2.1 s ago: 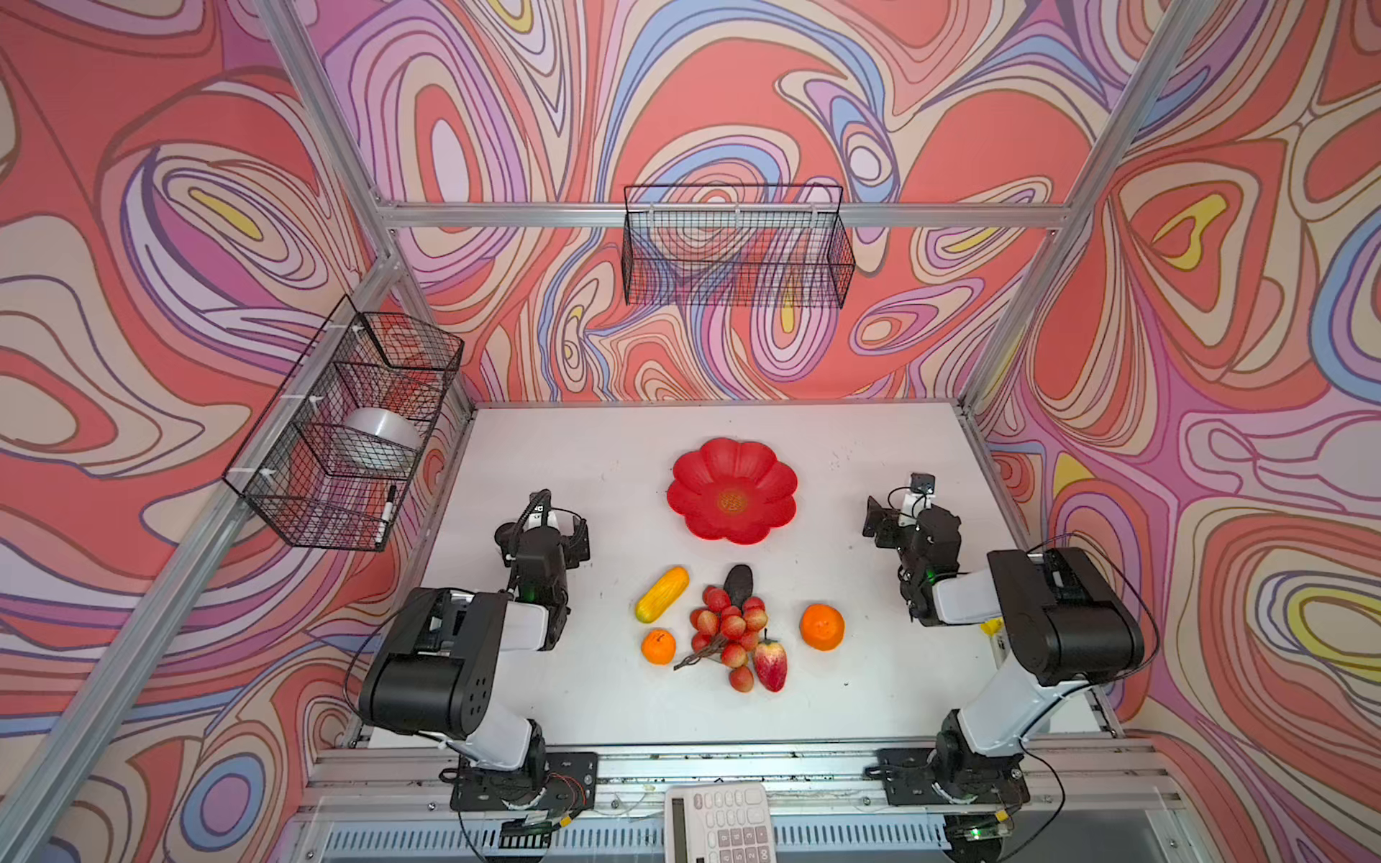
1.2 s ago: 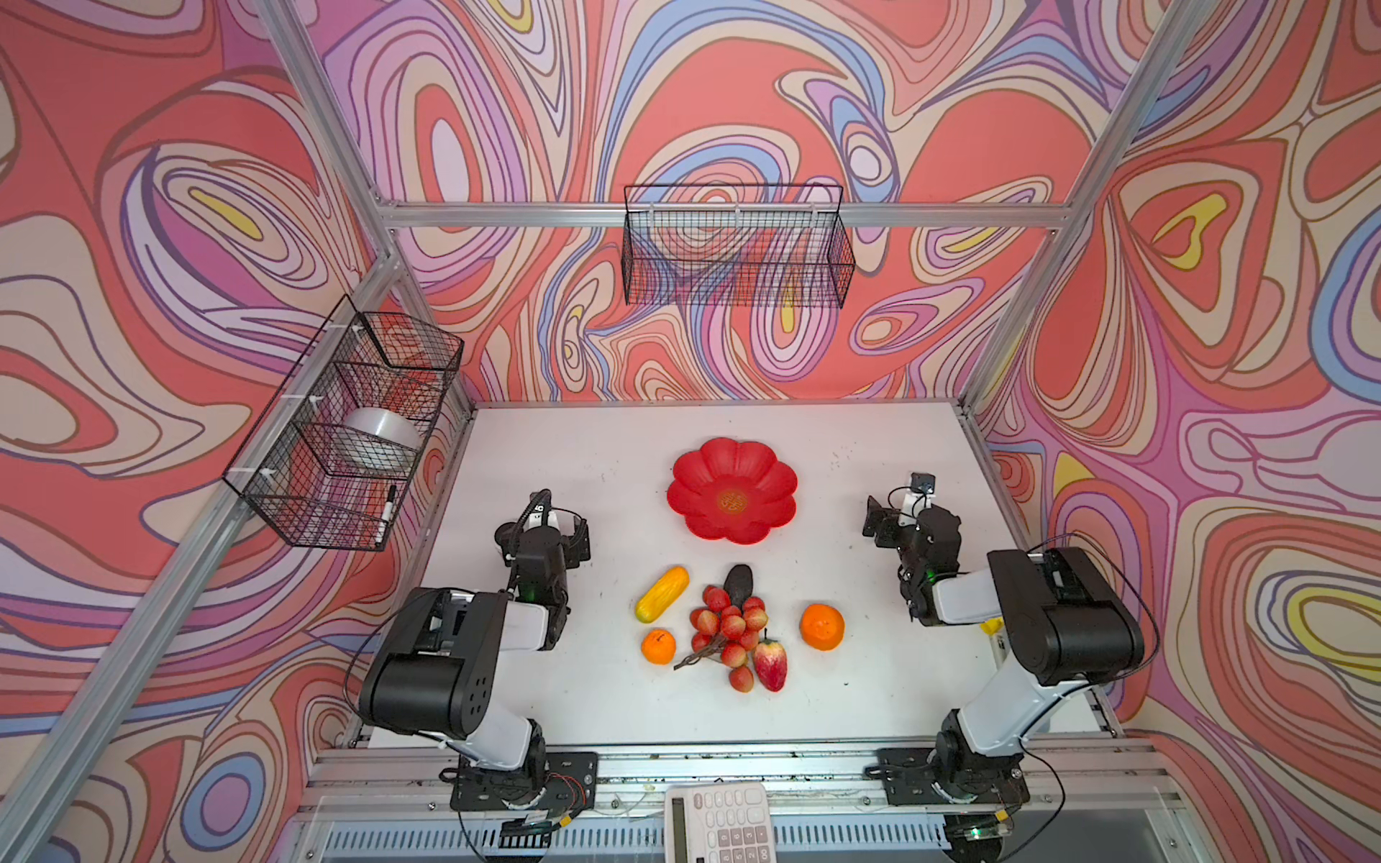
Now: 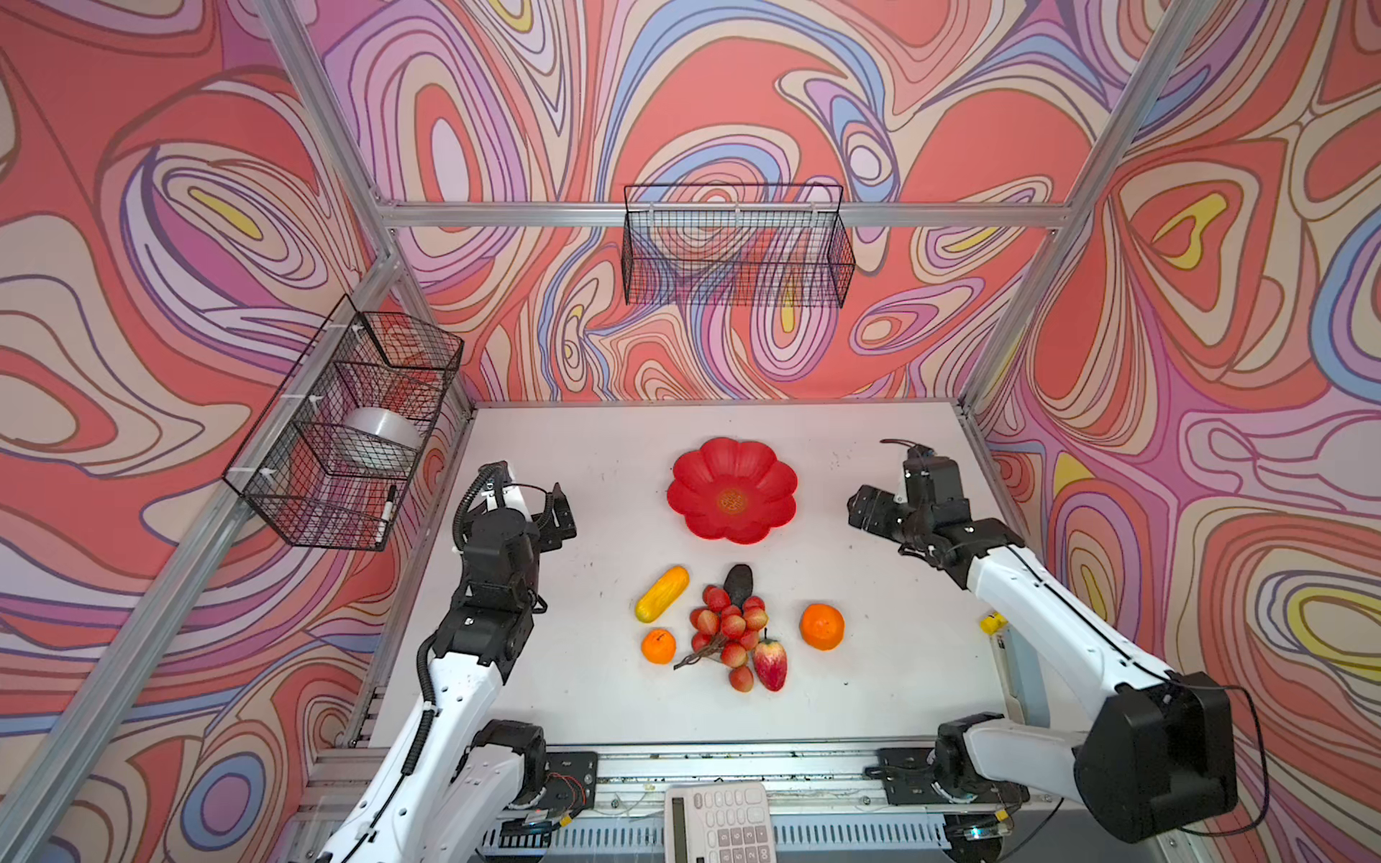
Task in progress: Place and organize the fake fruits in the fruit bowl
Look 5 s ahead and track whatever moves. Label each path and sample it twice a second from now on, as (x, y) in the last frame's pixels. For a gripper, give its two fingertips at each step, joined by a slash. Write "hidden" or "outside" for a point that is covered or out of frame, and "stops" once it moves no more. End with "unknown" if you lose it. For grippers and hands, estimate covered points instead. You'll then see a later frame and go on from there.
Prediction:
large orange: (822, 626) (822, 626) (820, 628) (778, 538) (743, 469) (738, 481) stops
small orange: (658, 645) (658, 645) (658, 645) (658, 645) (658, 645) (658, 645) (658, 645) (658, 645) (658, 639) (659, 581) (683, 527)
robot's left gripper: (493, 500)/(556, 487) (500, 503)/(562, 492) (505, 503)/(566, 492) (511, 500)/(572, 491) (511, 500)/(572, 492) (515, 504)/(575, 497) (563, 567)/(610, 558) (621, 642)/(667, 638) (642, 645)/(672, 643) (641, 577)/(664, 576) (707, 483)/(727, 486)
robot's right gripper: (850, 503)/(894, 518) (804, 601)/(851, 614) (804, 615)/(834, 623) (760, 484)/(791, 485) (727, 468)/(753, 465) (716, 479)/(751, 474) (759, 427)/(807, 429) (783, 468)/(832, 475) (784, 467)/(832, 476) (785, 468)/(833, 477) (808, 477)/(857, 488)

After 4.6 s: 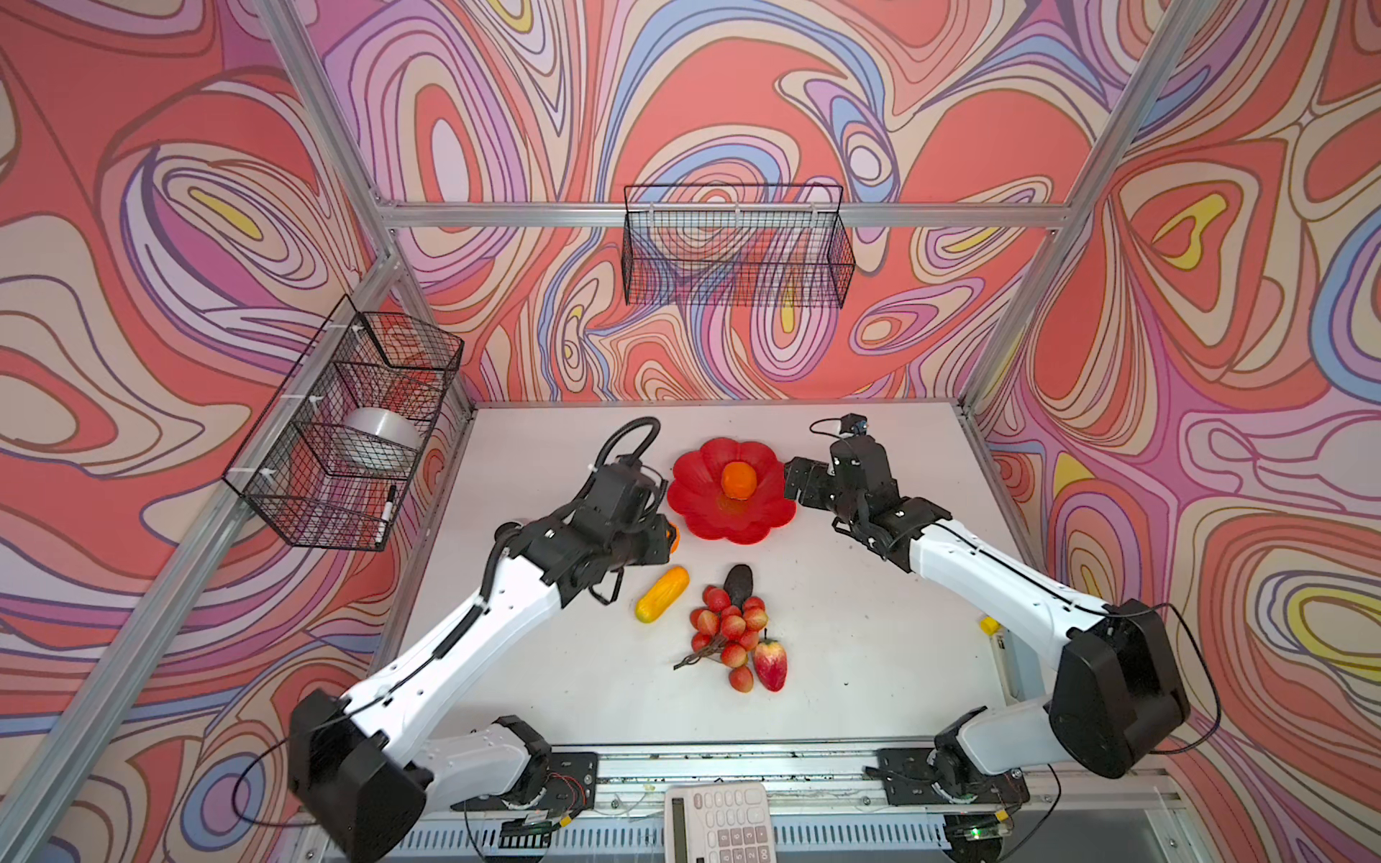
small orange: (662, 537) (690, 524) (717, 512) stops
red and yellow mango: (770, 665) (770, 665) (770, 665) (770, 665) (770, 665) (780, 656) (829, 584) (790, 537) (750, 517) stops
robot's left gripper: (649, 535)/(672, 534) (709, 486)/(729, 489) (709, 506)/(730, 509) (700, 464)/(740, 467) (588, 521)/(640, 515) (540, 563)/(595, 545) (547, 569)/(602, 552) (551, 575)/(604, 558) (565, 582)/(618, 568) (601, 574)/(650, 571) (633, 590)/(676, 592)
robot's right gripper: (785, 467)/(833, 476) (818, 483)/(867, 496) (832, 501)/(882, 515) (801, 559)/(845, 568) (766, 650)/(809, 649) (762, 649)/(778, 651) (829, 566)/(847, 572) (756, 485)/(772, 487) (742, 506)/(759, 509) (745, 484)/(782, 494) (792, 468)/(836, 481)

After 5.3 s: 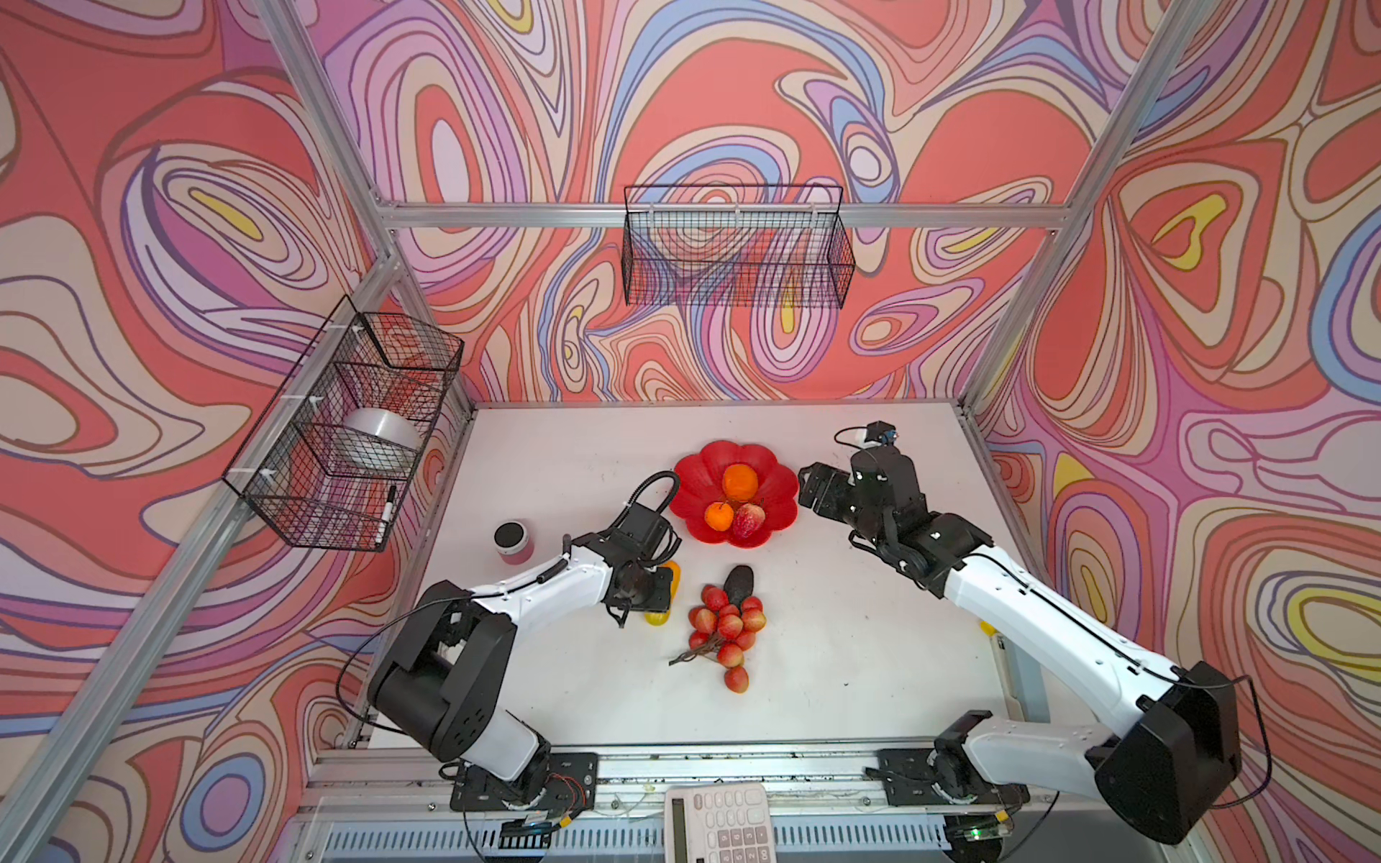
long yellow fruit: (662, 593) (681, 519) (704, 482) stops
dark avocado: (738, 585) (738, 585) (738, 585) (738, 585) (738, 585) (738, 585) (744, 586) (796, 565) (784, 480) (768, 496) (766, 496)
robot's left gripper: (648, 599)/(668, 600) (669, 520)/(684, 521) (695, 484)/(708, 486) (687, 479)/(718, 482) (627, 449)/(675, 450) (545, 577)/(598, 564) (548, 590)/(601, 575) (566, 582)/(617, 569) (577, 582)/(626, 572) (606, 614)/(646, 601) (621, 618)/(657, 604)
robot's right gripper: (801, 472)/(845, 486) (803, 476)/(851, 491) (829, 501)/(879, 518) (829, 510)/(879, 527) (762, 547)/(804, 554) (724, 560)/(761, 569) (734, 571)/(751, 578) (795, 533)/(814, 542) (775, 457)/(794, 460) (756, 474)/(783, 475) (773, 433)/(818, 437)

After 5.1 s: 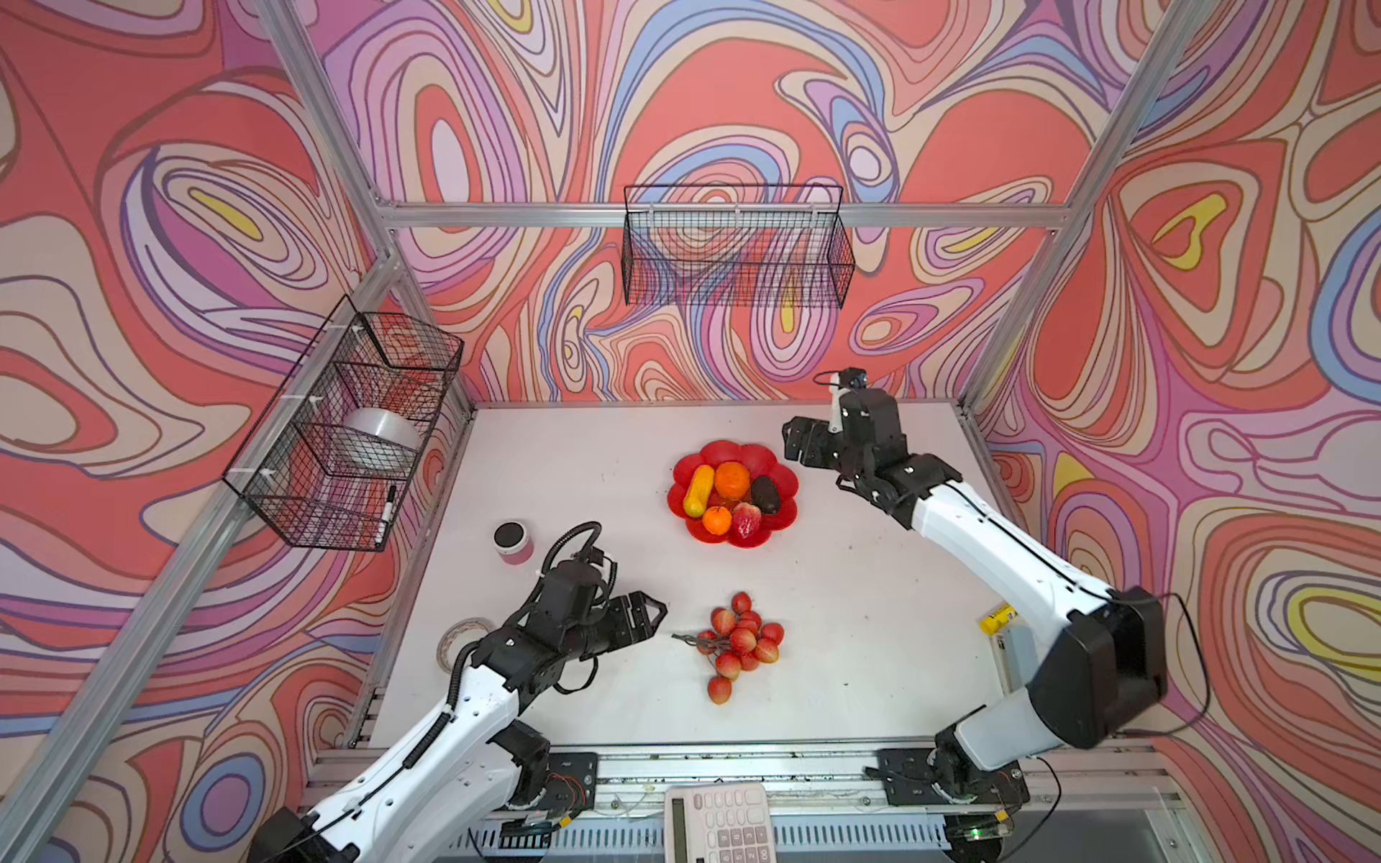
bunch of red lychees: (736, 643) (736, 643) (736, 643) (737, 639) (743, 581) (756, 490) (751, 476) (746, 492) (737, 503) stops
robot's left gripper: (629, 624)/(664, 611) (666, 636)/(699, 634) (683, 645)/(699, 645) (703, 642)/(704, 642) (708, 597)/(709, 597) (736, 481)/(737, 480) (730, 474)/(731, 473) (717, 495)/(726, 491) (684, 467)/(721, 463) (582, 520)/(635, 522) (517, 532)/(571, 527)
robot's right gripper: (784, 428)/(831, 434) (798, 477)/(846, 487) (801, 478)/(849, 489) (802, 480)/(849, 492) (811, 487)/(859, 501) (864, 470)/(916, 490) (880, 481)/(934, 502) (876, 483)/(930, 504) (864, 477)/(919, 495) (835, 513)/(887, 519) (878, 502)/(929, 512)

